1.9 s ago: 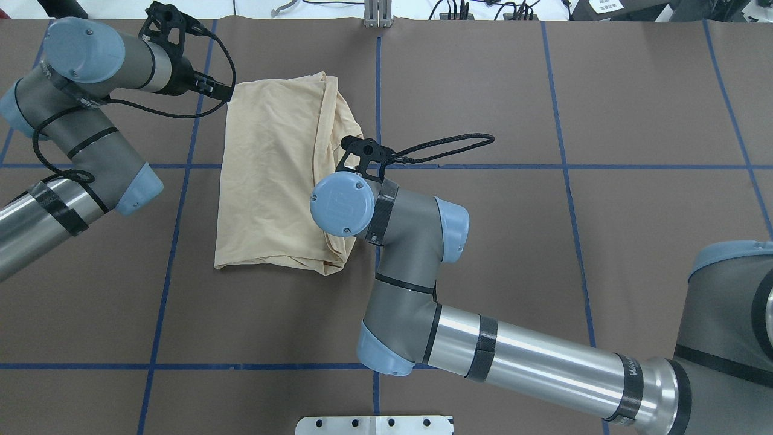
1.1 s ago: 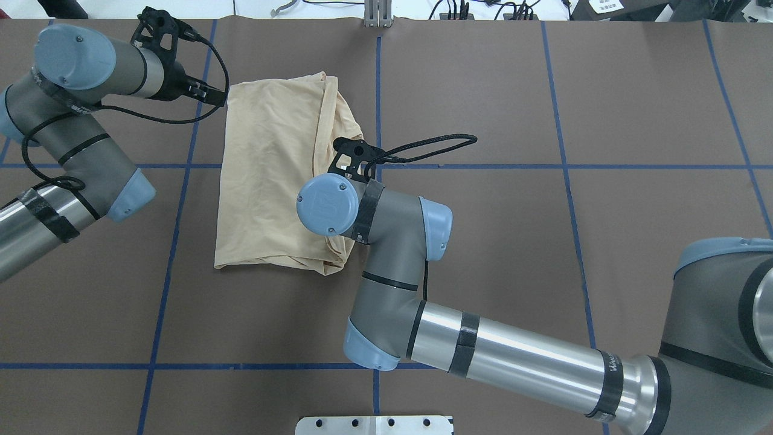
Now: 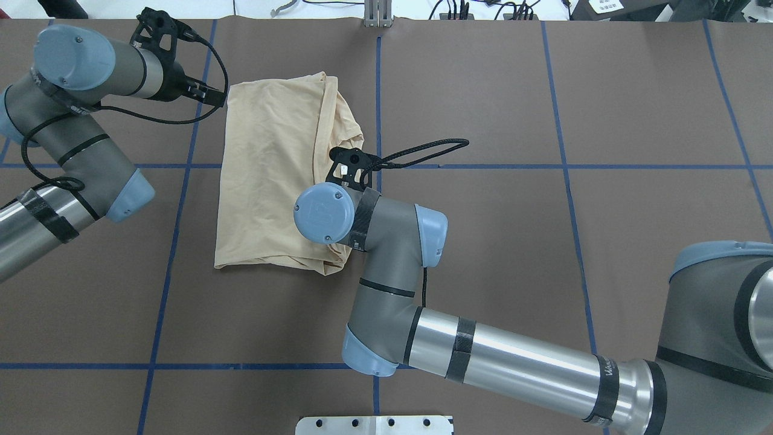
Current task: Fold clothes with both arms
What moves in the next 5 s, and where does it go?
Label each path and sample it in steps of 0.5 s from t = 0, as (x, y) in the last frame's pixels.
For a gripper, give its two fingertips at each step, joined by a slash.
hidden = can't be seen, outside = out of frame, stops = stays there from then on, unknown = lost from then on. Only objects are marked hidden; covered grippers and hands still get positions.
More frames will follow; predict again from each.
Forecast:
cream shirt: (286, 173) (287, 173) (288, 174) (340, 200) (362, 226) (364, 227) (364, 227) (364, 227) (364, 227) (367, 228) (375, 230)
robot's right gripper: (349, 206)/(366, 210) (351, 206)/(366, 209) (361, 207)/(362, 207) (420, 227)/(421, 227) (438, 266)/(439, 266) (423, 245)/(448, 248) (383, 207)/(428, 210) (384, 209)/(426, 210) (389, 210)/(419, 210) (415, 212)/(419, 212) (453, 213)/(461, 212)

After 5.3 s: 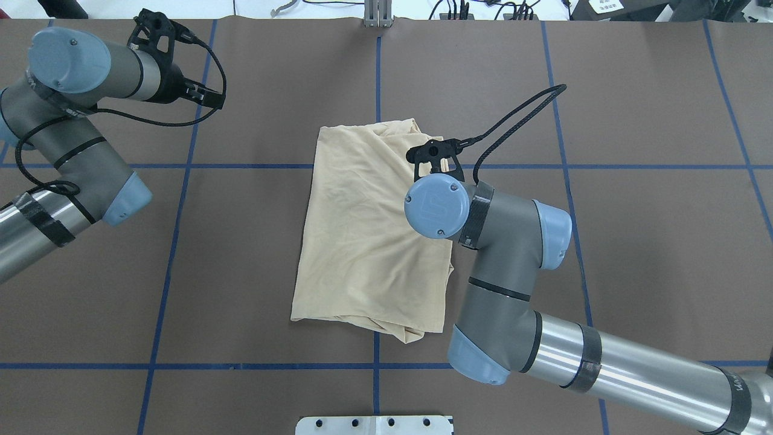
robot's left gripper: (184, 81)/(222, 99) (185, 90)/(224, 104) (211, 178)/(250, 183) (256, 256)/(295, 254) (289, 284)/(313, 283) (288, 296)/(313, 295) (291, 306)/(315, 306) (294, 311)/(314, 310) (305, 312)/(307, 312) stops
robot's right gripper: (434, 208)/(463, 202) (416, 208)/(464, 205) (435, 229)/(484, 236) (436, 238)/(486, 247) (436, 240)/(485, 248) (436, 240)/(485, 248) (436, 240)/(485, 249) (436, 241)/(485, 249) (435, 242)/(484, 251) (422, 268)/(468, 280) (406, 292)/(441, 309)

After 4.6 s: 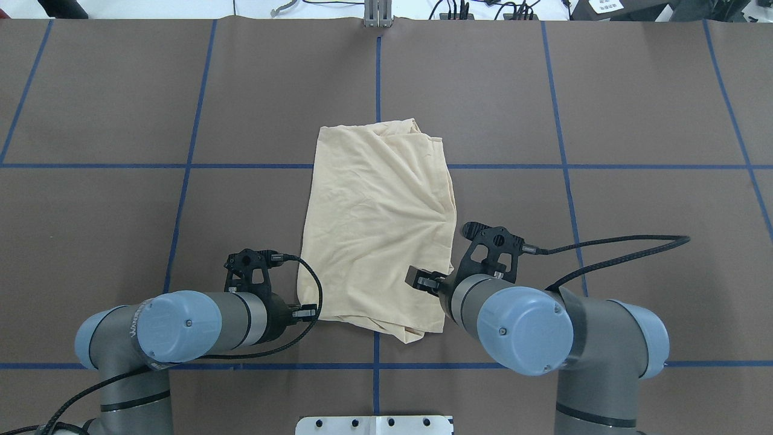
robot's right gripper: (420, 275)/(464, 289) (402, 295)/(437, 312) (404, 306)/(432, 324) (404, 314)/(431, 331) (405, 316)/(430, 333) (402, 319)/(418, 330) (406, 321)/(412, 326) (411, 319)/(412, 320) (420, 318)/(422, 320) (408, 316)/(439, 334) (405, 316)/(441, 339)

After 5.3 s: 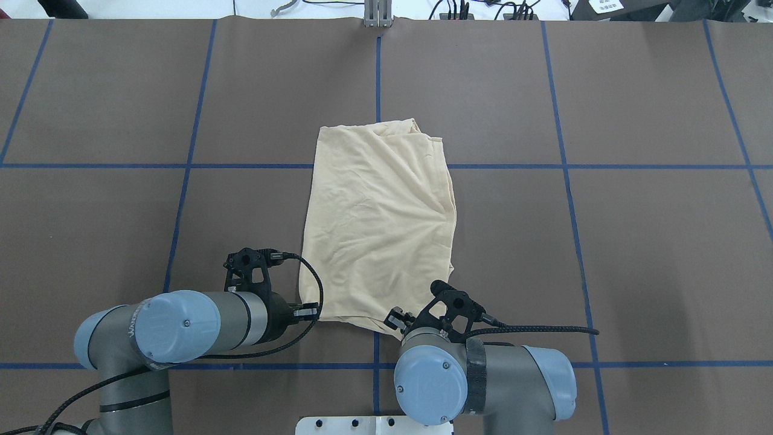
cream shirt: (377, 230) (377, 230) (377, 230) (377, 230) (377, 230) (374, 235) (372, 241) (369, 254) (368, 241) (359, 219) (341, 194)
robot's left gripper: (309, 311)/(309, 311) (308, 311)/(309, 311) (308, 311)/(309, 311) (308, 311)/(309, 311) (309, 311)/(310, 311) (311, 311)/(312, 311) (311, 321)/(312, 321) (309, 327)/(310, 327) (299, 297)/(300, 297) (292, 194)/(293, 194) (278, 131)/(279, 131)
robot's right gripper: (407, 318)/(440, 339) (400, 318)/(426, 336) (398, 318)/(423, 335) (399, 317)/(420, 331) (406, 317)/(409, 319) (409, 310)/(409, 310) (419, 311)/(419, 311) (431, 335)/(431, 335) (429, 277)/(429, 277) (414, 199)/(414, 199) (404, 152)/(404, 152)

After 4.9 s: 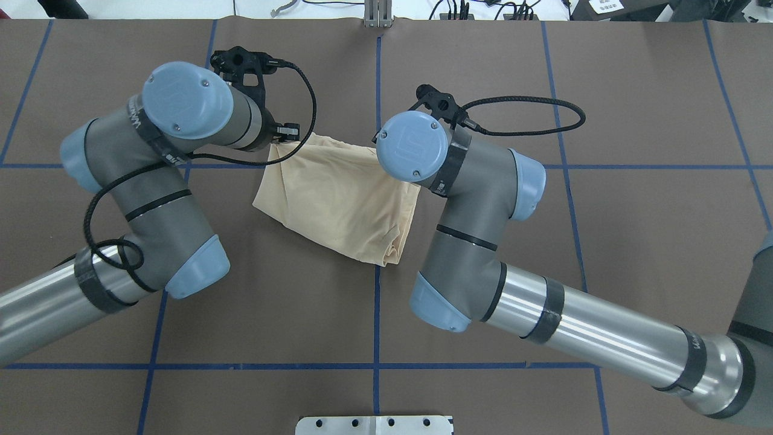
robot's left gripper: (276, 140)/(277, 140) (293, 120)/(294, 120) (280, 105)/(311, 110) (266, 106)/(308, 113) (167, 101)/(210, 120) outside/(17, 112) outside outside outside outside outside
robot's right gripper: (405, 160)/(405, 160) (408, 144)/(408, 144) (396, 128)/(425, 142) (393, 123)/(433, 143) (507, 131)/(555, 141) (739, 162)/outside outside outside outside stops

